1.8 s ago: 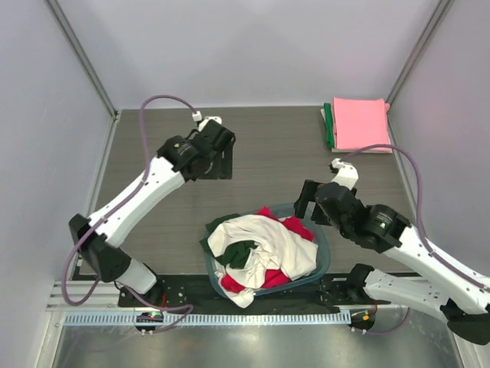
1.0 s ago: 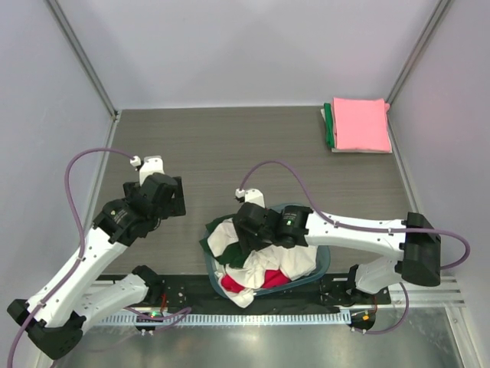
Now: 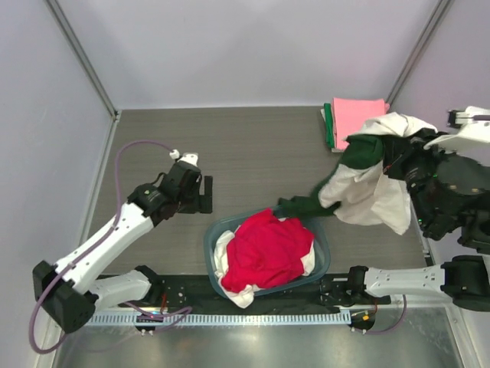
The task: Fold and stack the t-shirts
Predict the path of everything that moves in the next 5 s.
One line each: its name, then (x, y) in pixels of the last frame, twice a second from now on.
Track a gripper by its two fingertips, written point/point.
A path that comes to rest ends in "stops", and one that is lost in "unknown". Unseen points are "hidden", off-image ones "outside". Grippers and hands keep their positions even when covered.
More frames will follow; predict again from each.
white and dark green t-shirt: (366, 175) (337, 195) (323, 211) (322, 205) (316, 215) (308, 219) (251, 172) (231, 200) (230, 215) stops
teal plastic basket: (267, 251) (267, 251) (270, 250) (227, 201) (172, 161) (142, 135) (136, 130) stops
red t-shirt: (267, 251) (267, 251) (268, 250) (230, 202) (180, 161) (145, 135) (137, 129) stops
cream white t-shirt: (260, 264) (260, 264) (264, 261) (229, 212) (181, 168) (148, 143) (142, 138) stops
robot's left gripper: (184, 203)/(211, 204) (217, 209)/(238, 213) (231, 220)/(239, 223) (202, 202)/(209, 204) (137, 178)/(142, 178) (87, 152)/(105, 146) (118, 149)/(141, 141) (121, 187)/(145, 176) (156, 213)/(174, 205) (232, 199)/(250, 196) (259, 192)/(274, 189)
robot's right gripper: (383, 135)/(385, 135) (340, 168)/(342, 168) (315, 188)/(317, 188) (330, 184)/(331, 184) (319, 194)/(320, 194) (301, 203)/(302, 203) (246, 146)/(248, 146) (308, 187)/(337, 193) (280, 201)/(307, 206) (312, 190)/(336, 203) (312, 201)/(335, 214)

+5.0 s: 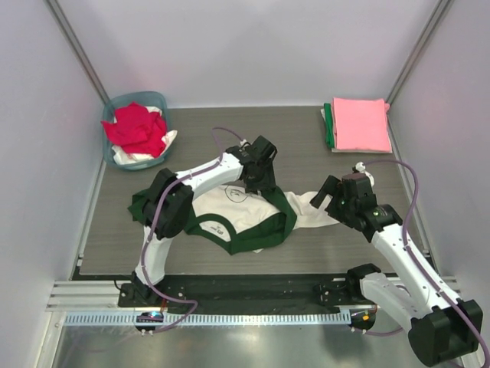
white and dark green t-shirt: (230, 215) (230, 213) (232, 213) (234, 213) (234, 213) (231, 208) (243, 185) (249, 181) (258, 192) (267, 203) (275, 212)
robot's left gripper: (260, 193)/(273, 190) (271, 173)/(272, 173) (189, 176)/(189, 176) (175, 196)/(175, 196) (177, 198)/(177, 198) (173, 190)/(173, 190) (137, 134)/(137, 134) (91, 118)/(92, 118) outside (192, 17)/(192, 17) (207, 131)/(229, 129)
robot's right gripper: (312, 201)/(335, 214) (311, 207)/(334, 220) (308, 210)/(331, 222) (326, 214)/(341, 227) (330, 216)/(338, 224) (332, 215)/(332, 215) (371, 122)/(371, 122) (438, 138)/(438, 138) outside (388, 114)/(388, 114) (348, 144)/(374, 158)

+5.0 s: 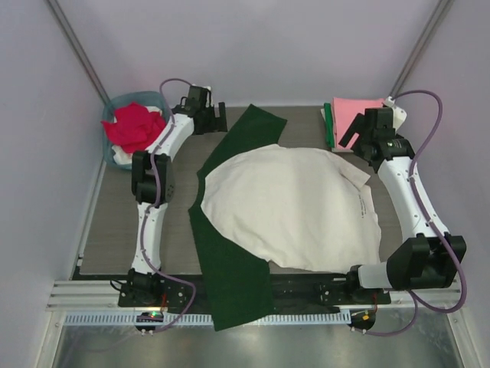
white and dark green t-shirt: (276, 213) (277, 212) (273, 214) (253, 224) (253, 223) (253, 217) (256, 209) stops
robot's left gripper: (206, 132)/(228, 129) (207, 150)/(229, 146) (203, 187)/(223, 179) (170, 211)/(191, 198) (187, 179)/(209, 170) (198, 169)/(219, 163) (198, 156)/(220, 149) (193, 196)/(219, 191) (200, 259)/(225, 257) (206, 308)/(229, 311) (205, 322)/(224, 321)
robot's right gripper: (347, 143)/(373, 157) (320, 166)/(343, 178) (288, 161)/(310, 170) (262, 165)/(284, 171) (280, 155)/(302, 162) (285, 152)/(307, 159) (283, 139)/(303, 146) (277, 145)/(299, 153) (315, 185)/(340, 197) (321, 199)/(343, 214) (320, 205)/(342, 220)

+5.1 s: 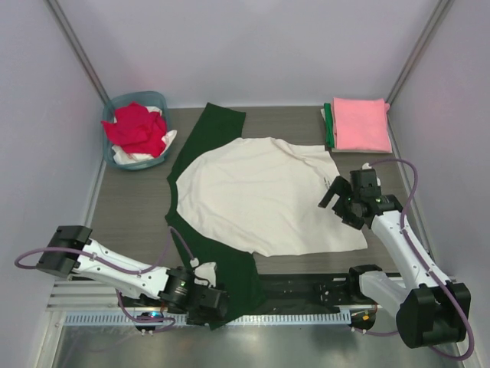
white and dark green t-shirt: (258, 207) (258, 206) (257, 204) (257, 203) (257, 198) (256, 185) (254, 178) stops
robot's left gripper: (206, 323)/(224, 321) (217, 321)/(217, 321) (209, 303)/(209, 303) (206, 297)/(206, 297) (207, 274)/(207, 274) (199, 213)/(199, 213) (193, 178)/(193, 178) (189, 156)/(195, 155) (171, 187)/(191, 181) (171, 228)/(188, 217) (173, 232)/(180, 226)
robot's right gripper: (320, 205)/(342, 220) (330, 203)/(352, 221) (338, 228)/(349, 247) (340, 239)/(341, 241) (340, 234)/(340, 235) (337, 211)/(337, 212) (331, 189)/(331, 189) (318, 166)/(331, 178) (337, 177)/(352, 192) (335, 200)/(349, 215) (336, 194)/(347, 207)

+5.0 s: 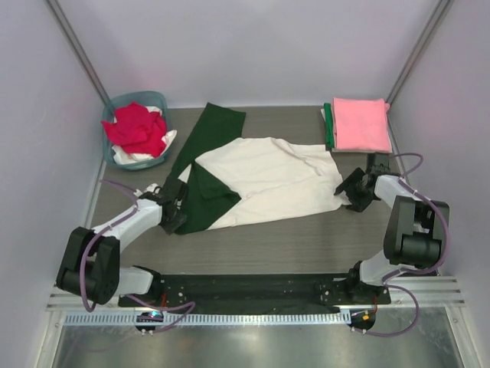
white and dark green t-shirt: (253, 176) (254, 172) (252, 190) (251, 193) (251, 193) (251, 193) (251, 193) (251, 192) (251, 193) (256, 203) (257, 205)
robot's left gripper: (174, 229)/(178, 226) (169, 203)/(169, 202) (161, 234)/(168, 227) (160, 207)/(175, 194) (190, 128)/(205, 122) (203, 122)/(215, 115) (216, 116)/(218, 113) (218, 116)/(218, 116) (211, 108)/(211, 108) (208, 186)/(208, 186) (196, 211)/(196, 211)
robot's right gripper: (336, 194)/(348, 207) (352, 195)/(353, 196) (341, 217)/(352, 231) (337, 183)/(355, 204) (307, 181)/(328, 194) (304, 193)/(325, 203) (301, 193)/(322, 202) (303, 186)/(324, 196) (311, 163)/(332, 176) (319, 156)/(342, 168) (321, 152)/(341, 160)

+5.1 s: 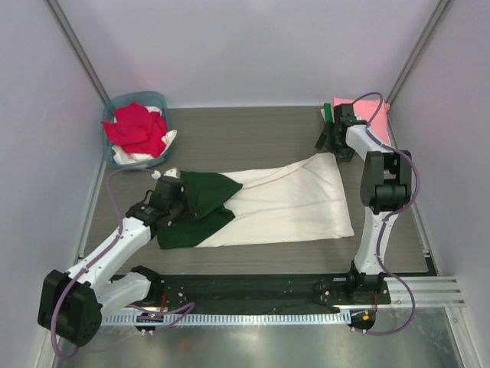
robot's left gripper: (195, 213)/(195, 213) (191, 221)/(191, 221) (186, 226)/(186, 226) (185, 225)/(185, 225) (184, 167)/(184, 167) (189, 131)/(189, 131) (177, 183)/(177, 183) (175, 206)/(175, 206) (167, 239)/(185, 224) (182, 226)/(199, 213) (196, 195)/(214, 186)
robot's right gripper: (320, 151)/(339, 160) (315, 149)/(332, 155) (318, 153)/(325, 155) (321, 154)/(321, 154) (328, 136)/(329, 136) (336, 148)/(336, 148) (340, 168)/(340, 168) (342, 179)/(342, 179) (329, 173)/(350, 181) (303, 183)/(321, 189) (303, 197)/(322, 205)

